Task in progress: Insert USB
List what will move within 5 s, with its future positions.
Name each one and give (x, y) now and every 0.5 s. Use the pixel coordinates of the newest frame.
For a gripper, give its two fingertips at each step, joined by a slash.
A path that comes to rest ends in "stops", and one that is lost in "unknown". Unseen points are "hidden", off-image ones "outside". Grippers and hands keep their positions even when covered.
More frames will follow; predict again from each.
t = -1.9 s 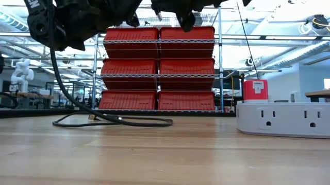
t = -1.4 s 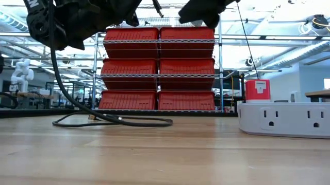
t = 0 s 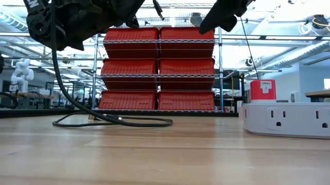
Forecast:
black USB cable: (97, 100) (97, 100) (97, 100) (97, 100) (97, 100) (97, 100) (97, 100) (101, 98) (108, 94) (111, 92) (111, 92)
white power strip with red adapter: (293, 117) (295, 117) (295, 117) (297, 117) (299, 117) (301, 117) (302, 117) (305, 117) (308, 117) (310, 117) (314, 117)
robot's left gripper: outside outside outside outside outside outside outside (155, 3)/(155, 3) (160, 33)/(160, 33) (161, 40)/(161, 40) (161, 40)/(161, 40)
robot's right gripper: (202, 28)/(201, 33) (197, 39)/(197, 44) (198, 55)/(198, 58) (197, 60)/(197, 63) (197, 60)/(197, 63) (197, 60)/(197, 64) (197, 60)/(197, 64) (195, 48)/(195, 52) (193, 58)/(195, 62) (189, 58)/(192, 62) (187, 52)/(190, 56)

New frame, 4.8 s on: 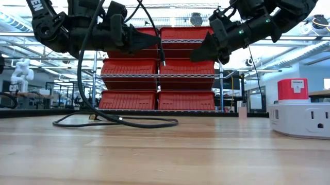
black USB cable: (111, 92) (111, 92) (111, 92) (111, 92) (111, 92) (111, 92) (112, 92) (116, 93) (122, 95) (126, 95) (129, 96)
white power strip with red adapter: (312, 117) (316, 117) (323, 117) (324, 117) (324, 117) (325, 117) stops
robot's left gripper: (161, 40)/(161, 40) (161, 42)/(161, 42) (161, 41)/(161, 41) (161, 41)/(161, 41) (161, 41)/(161, 41) (161, 41)/(161, 41) (162, 39)/(162, 39) (162, 39)/(162, 39) (165, 31)/(166, 31) stops
robot's right gripper: (188, 56)/(191, 60) (196, 48)/(197, 52) (204, 48)/(205, 50) (205, 48)/(205, 49) (203, 40)/(203, 45) (203, 42)/(204, 46) (192, 35)/(193, 41) (172, 43)/(176, 47) (159, 42)/(164, 44) (163, 42)/(163, 42) (168, 34)/(168, 34)

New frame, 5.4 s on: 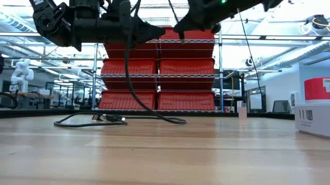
black USB cable: (131, 97) (139, 95) (152, 95) (171, 94) (179, 94) (187, 94) (195, 94) (202, 94) (209, 95) stops
robot's left gripper: (166, 31)/(166, 31) (165, 30)/(166, 28) (165, 31)/(166, 28) (165, 31)/(166, 28) (165, 31)/(166, 28) (165, 32)/(166, 28) (166, 31)/(166, 27) (191, 50)/(191, 50) (242, 77)/(242, 77) (279, 67)/(279, 67) (274, 68)/(274, 68)
robot's right gripper: (175, 29)/(175, 29) (193, 38)/(193, 38) (215, 40)/(215, 40) (267, 48)/(267, 48) (293, 55)/(293, 55) (302, 60)/(302, 60) (321, 47)/(321, 47) (308, 28)/(308, 28) (308, 21)/(308, 21) (306, 21)/(306, 21) (322, 26)/(322, 26)

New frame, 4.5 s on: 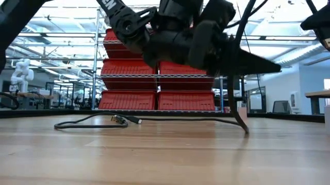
white power strip with red adapter: (329, 119) (329, 119) (325, 118) (321, 117) (318, 116) (323, 116) stops
robot's left gripper: (279, 67)/(279, 67) (274, 68)/(274, 68) (260, 53)/(260, 53) (248, 40)/(248, 39) (248, 36)/(248, 35) (239, 41)/(239, 41) (213, 58)/(213, 58) stops
robot's right gripper: (306, 21)/(306, 21) (322, 26)/(322, 26) outside outside (314, 94)/(314, 94) (307, 53)/(307, 53) (293, 42)/(293, 42) (290, 59)/(290, 59) (290, 57)/(290, 57) (290, 59)/(290, 59) (291, 63)/(291, 63)

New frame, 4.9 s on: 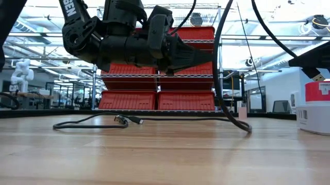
black USB cable: (208, 92) (203, 99) (193, 97) (183, 95) (173, 98) (157, 105) (147, 97) (159, 104) (154, 105) (154, 106) (148, 107)
robot's left gripper: (213, 57)/(213, 57) (213, 57)/(213, 57) (209, 40)/(209, 40) (158, 15)/(158, 15) (159, 30)/(159, 30) (159, 38)/(159, 38) (158, 35)/(158, 35) (178, 40)/(178, 40) (179, 30)/(178, 27) (196, 33)/(198, 31) (192, 46)/(192, 46)
robot's right gripper: (291, 62)/(291, 62) (292, 72)/(292, 72) (281, 59)/(281, 59) (266, 44)/(266, 44) (245, 32)/(245, 32) (210, 31)/(210, 31) outside outside outside outside (182, 5)/(182, 5)

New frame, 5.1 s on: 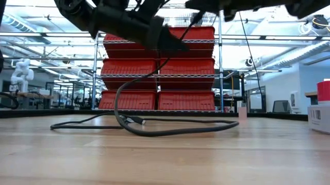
black USB cable: (147, 107) (135, 107) (131, 108) (130, 108) (127, 107) (120, 106) (120, 106) (118, 106) (117, 105) stops
white power strip with red adapter: (327, 117) (327, 117) (327, 117) (319, 117) (278, 116) (233, 114) (240, 115) (241, 115) (242, 115) stops
robot's left gripper: (189, 48)/(189, 48) (173, 58)/(173, 58) (166, 68)/(166, 68) (165, 69)/(165, 69) (168, 64)/(168, 64) (168, 64)/(168, 65) (166, 64)/(166, 65) (160, 60)/(160, 60) (157, 74)/(157, 75) (167, 63)/(167, 64) (168, 63)/(168, 63)
robot's right gripper: (186, 5)/(186, 5) (237, 22)/(236, 26) outside outside (277, 114)/(277, 114) (231, 104)/(231, 104) (230, 93)/(230, 93) (224, 75)/(223, 77) (190, 41)/(190, 49) (182, 54)/(184, 56) (177, 57)/(177, 56)

